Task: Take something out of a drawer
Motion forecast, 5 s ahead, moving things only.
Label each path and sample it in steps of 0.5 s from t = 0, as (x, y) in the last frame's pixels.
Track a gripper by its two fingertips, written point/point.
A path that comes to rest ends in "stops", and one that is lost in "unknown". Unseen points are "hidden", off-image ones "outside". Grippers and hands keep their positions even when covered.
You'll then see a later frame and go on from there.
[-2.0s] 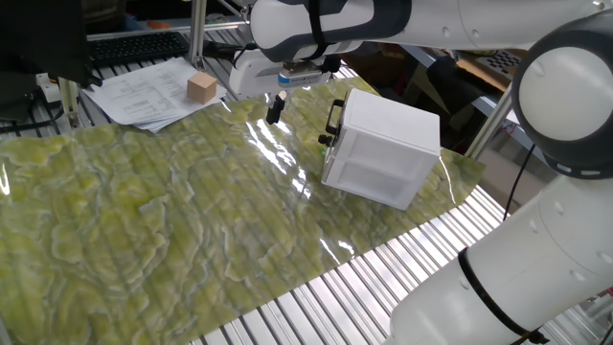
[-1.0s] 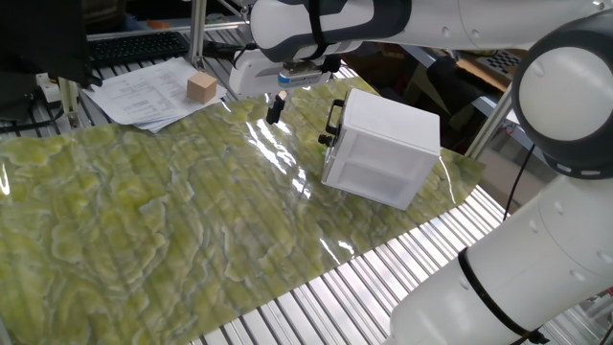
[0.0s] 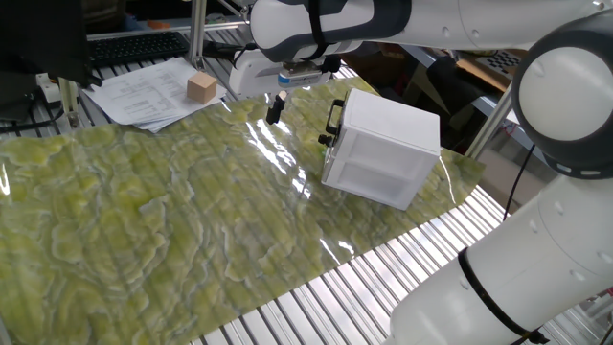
gripper: (272, 121)/(272, 121) (272, 122)/(272, 122) (272, 122)/(272, 122) (271, 115)/(271, 115) (270, 108)/(270, 108) (270, 101)/(270, 101) (270, 101)/(270, 101) (270, 101)/(270, 101) (270, 101)/(270, 101) (271, 101)/(271, 101) (276, 102)/(276, 102)

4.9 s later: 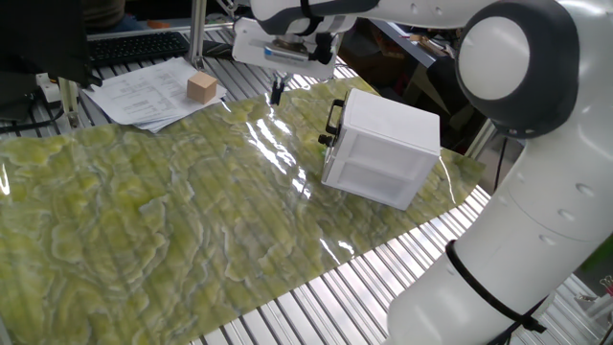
gripper: (274, 102)/(274, 102) (282, 103)/(282, 103) (288, 102)/(288, 102) (296, 101)/(296, 101) (298, 101)/(298, 101) (299, 101)/(299, 101) (299, 101)/(299, 101) (299, 101)/(299, 101) (317, 104)/(284, 100) (326, 106)/(293, 102) (327, 107)/(295, 104)

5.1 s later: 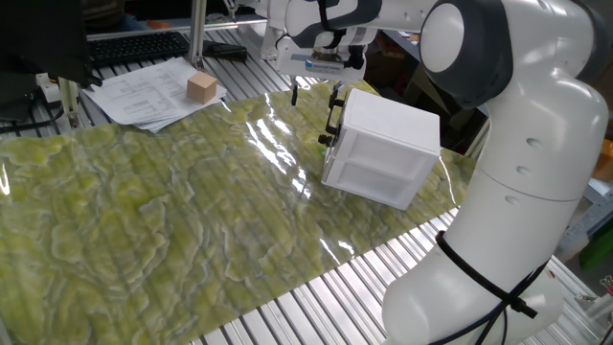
gripper: (328, 107)/(295, 104) (329, 108)/(297, 106) (330, 110)/(298, 109) (330, 112)/(298, 111) (330, 114)/(298, 113) (330, 115)/(298, 114) (330, 116)/(298, 114) (330, 116)/(298, 114) (331, 115)/(299, 114) (334, 115)/(301, 114) (336, 118)/(303, 117)

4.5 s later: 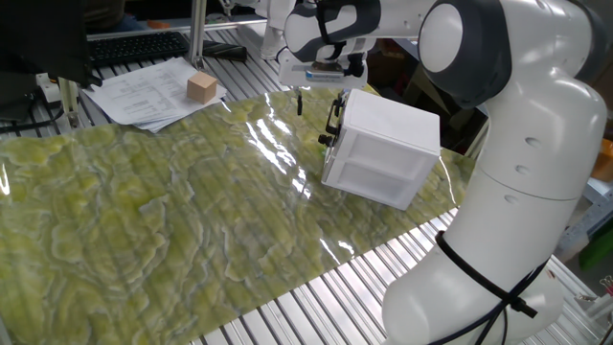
white drawer with black handle: (379, 136) (380, 137) (380, 137) (380, 137) (379, 137) (375, 136) (372, 134) (368, 132) (365, 130) stops
gripper: (334, 115)/(301, 114) (336, 118)/(303, 117) (334, 120)/(302, 119) (331, 121)/(299, 118) (329, 120)/(297, 117) (326, 119)/(293, 115) (322, 120)/(289, 115) (315, 119)/(283, 113) (310, 119)/(277, 113) (303, 117)/(270, 110) (301, 117)/(268, 110)

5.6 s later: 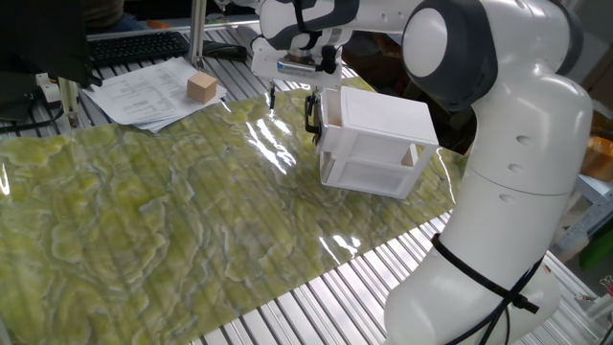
white drawer with black handle: (361, 128) (361, 128) (361, 128) (361, 128) (361, 128) (358, 127) (355, 126) (351, 125) (346, 124) (341, 123) (340, 123)
gripper: (307, 113)/(273, 108) (309, 113)/(276, 109) (317, 103)/(283, 98) (324, 102)/(290, 98) (329, 106)/(296, 102) (326, 109)/(293, 105) (319, 110)/(286, 106) (315, 111)/(283, 105) (311, 111)/(277, 104) (305, 113)/(272, 104) (308, 109)/(274, 100)

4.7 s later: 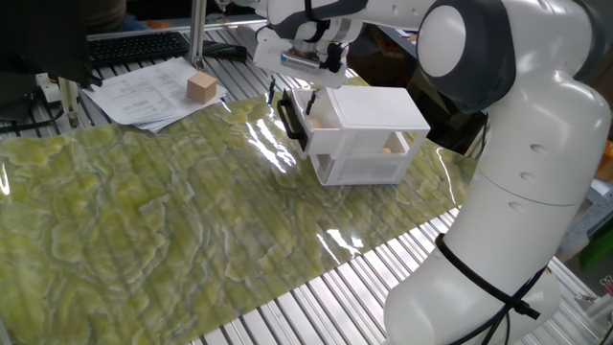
gripper: (305, 112)/(272, 103) (312, 105)/(278, 97) (326, 100)/(293, 92) (334, 100)/(301, 92) (344, 101)/(312, 89) (343, 102)/(314, 87) (341, 104)/(316, 85) (338, 105)/(316, 84) (330, 108)/(316, 86) (322, 115)/(315, 91) (320, 119)/(314, 95)

